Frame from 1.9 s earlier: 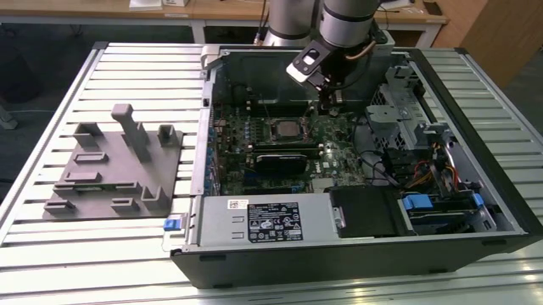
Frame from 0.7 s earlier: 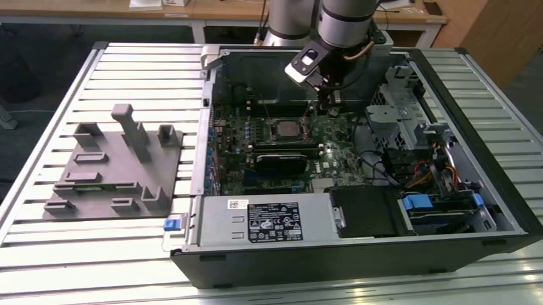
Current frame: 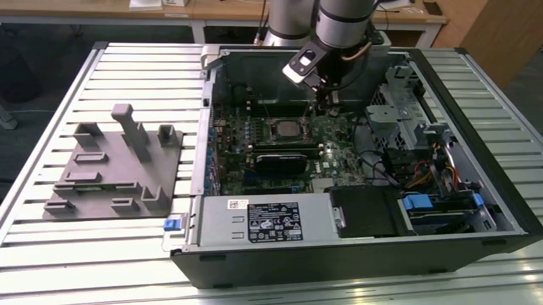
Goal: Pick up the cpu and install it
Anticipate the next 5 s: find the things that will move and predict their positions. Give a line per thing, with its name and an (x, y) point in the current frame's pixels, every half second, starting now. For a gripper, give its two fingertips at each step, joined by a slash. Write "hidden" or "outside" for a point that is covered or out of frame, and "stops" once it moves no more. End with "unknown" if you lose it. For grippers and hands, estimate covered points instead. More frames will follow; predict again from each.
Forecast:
metal CPU socket load plate: (288, 108) (288, 108) (288, 108) (288, 109) (288, 110) (288, 124) (288, 129) stops
gripper: (318, 117)/(318, 117) (317, 118)/(317, 118) (315, 118)/(315, 118) (314, 119)/(314, 119) (313, 120)/(313, 120) (311, 121)/(311, 120) (309, 121)/(309, 121) (307, 122)/(307, 122) (306, 123)/(306, 123) stops

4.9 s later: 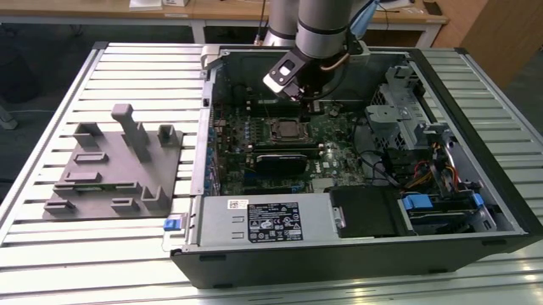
gripper: (303, 124)/(303, 124) (302, 124)/(302, 124) (302, 124)/(302, 124) (301, 124)/(301, 124) (301, 125)/(301, 125) (300, 125)/(300, 125) (298, 127)/(298, 126) (295, 127)/(295, 127) stops

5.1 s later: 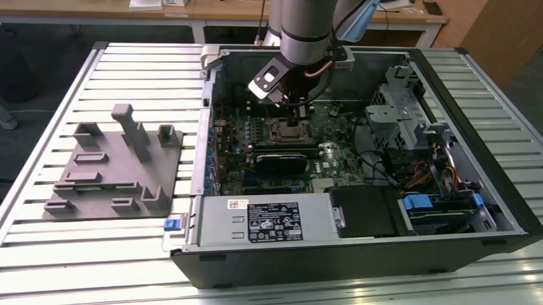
gripper: (292, 128)/(292, 128) (292, 129)/(292, 128) (291, 129)/(291, 129) (290, 130)/(290, 129) (288, 131)/(288, 130) (284, 132)/(284, 132) (280, 132)/(280, 132) (280, 134)/(280, 134) (280, 135)/(280, 135) (283, 135)/(283, 134) (284, 130)/(284, 130)

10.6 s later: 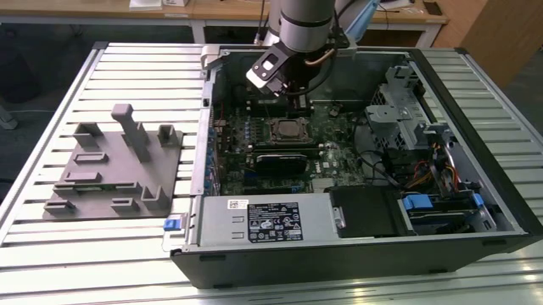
gripper: (292, 120)/(292, 120) (292, 117)/(292, 117) (293, 114)/(293, 114) (294, 109)/(293, 109) stops

